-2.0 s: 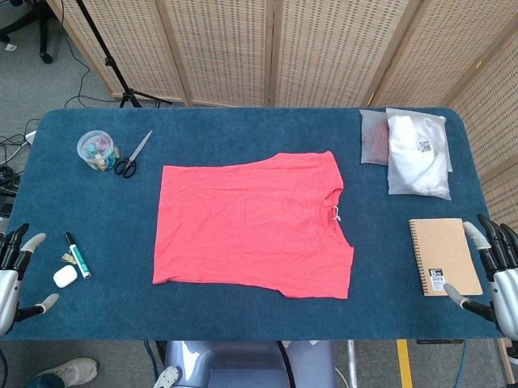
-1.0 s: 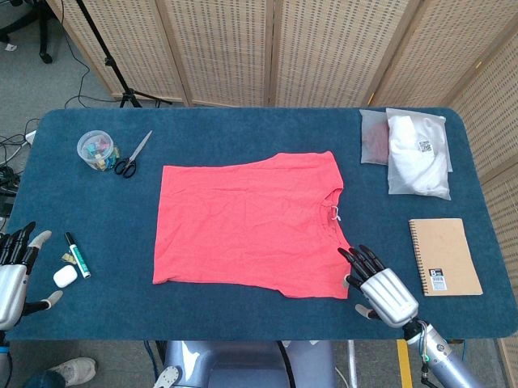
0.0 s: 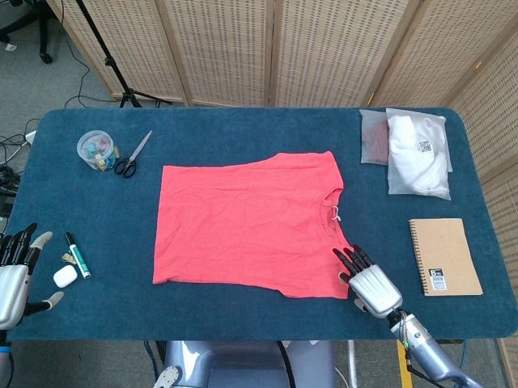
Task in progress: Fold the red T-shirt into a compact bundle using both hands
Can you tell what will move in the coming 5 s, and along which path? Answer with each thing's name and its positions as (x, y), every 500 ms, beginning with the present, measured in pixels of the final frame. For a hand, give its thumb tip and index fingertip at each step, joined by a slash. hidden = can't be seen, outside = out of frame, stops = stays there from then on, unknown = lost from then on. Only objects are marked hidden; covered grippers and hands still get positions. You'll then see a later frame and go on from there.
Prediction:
left hand: (62, 293)/(52, 233) (63, 293)/(53, 234) (65, 293)/(54, 234) (65, 293)/(53, 234) (65, 293)/(54, 234) (69, 295)/(64, 236) (113, 289)/(121, 252) (150, 288)/(156, 262) (159, 286)/(164, 265) (160, 279)/(163, 269) (159, 279)/(161, 273)
right hand: (355, 301)/(341, 280) (352, 300)/(337, 281) (348, 298)/(332, 280) (340, 290)/(329, 280) (341, 290)/(333, 284) stops

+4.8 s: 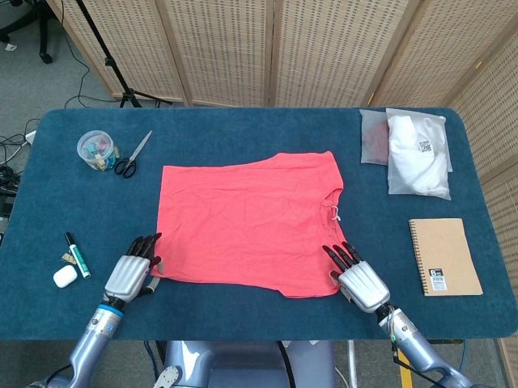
red T-shirt: (255, 226) (255, 226) (253, 247) (252, 268) (250, 261) (253, 243) (253, 236) (252, 232) (252, 230) stops
left hand: (159, 278)/(161, 272) (159, 280)/(162, 274) (154, 302)/(158, 296) (150, 322)/(154, 316) (144, 298)/(148, 292) (138, 262)/(141, 255) (143, 240)/(146, 234) (145, 228)/(148, 222) (148, 218)/(149, 207) (151, 212)/(150, 189) (146, 207)/(142, 175)
right hand: (342, 289)/(334, 283) (338, 291)/(331, 285) (333, 324)/(326, 319) (329, 353)/(322, 348) (340, 315)/(333, 310) (342, 262)/(336, 256) (336, 223)/(332, 218) (328, 203)/(323, 198) (322, 192)/(318, 187) (322, 190)/(318, 185) (325, 189)/(321, 173)

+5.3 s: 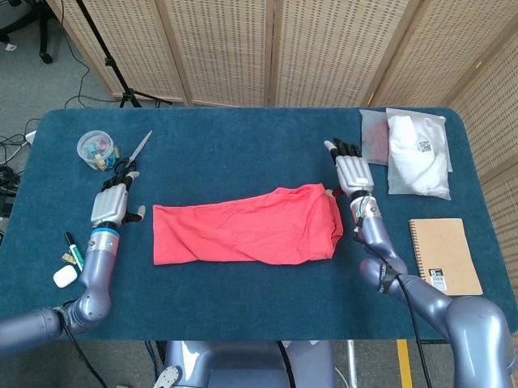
red T-shirt: (253, 228) (253, 228) (253, 228) (253, 228) (253, 228) (253, 228) (252, 228) (252, 228) (241, 231) (203, 238) (175, 241)
left hand: (143, 206)/(138, 174) (134, 212)/(134, 176) (135, 238)/(141, 203) (146, 266)/(156, 237) (155, 271)/(164, 252) (157, 268)/(166, 251) (157, 265)/(164, 253) (157, 261)/(162, 256) (138, 255)/(142, 249) (89, 247)/(93, 242) (60, 231)/(65, 226)
right hand: (327, 191)/(325, 142) (341, 204)/(342, 149) (387, 242)/(396, 183) (399, 262)/(412, 201) stops

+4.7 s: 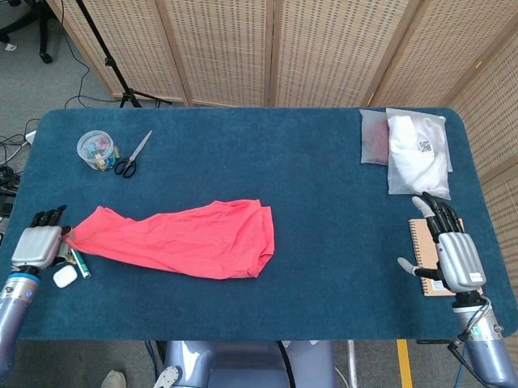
red T-shirt: (184, 240) (169, 241) (162, 242) (181, 243) (185, 245) stops
left hand: (66, 244)/(71, 238) (56, 223)/(61, 217) (64, 203)/(71, 199) (154, 214)/(162, 209) (207, 254)/(214, 250) (219, 275)/(226, 270) (211, 259)/(223, 238) (202, 240)/(219, 207) (205, 237)/(218, 217) (207, 240)/(218, 224) (207, 239)/(214, 230)
right hand: (398, 259)/(414, 198) (399, 258)/(414, 198) (401, 258)/(416, 196) (405, 256)/(423, 194) (405, 257)/(423, 195) (405, 257)/(422, 195) (404, 257)/(422, 194) (404, 256)/(422, 194) (406, 254)/(425, 193) stops

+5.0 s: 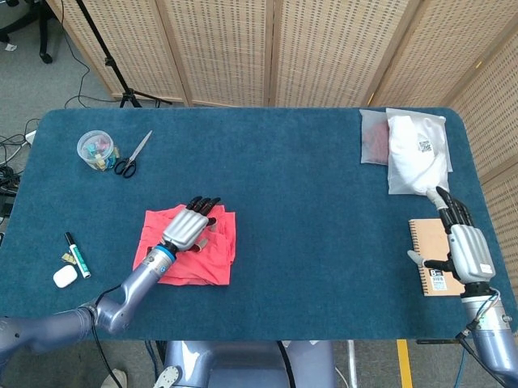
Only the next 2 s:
left hand: (207, 239)/(214, 230) (206, 235)/(211, 229) (205, 225)/(210, 219) (213, 221)/(218, 215) (211, 225)/(231, 195)

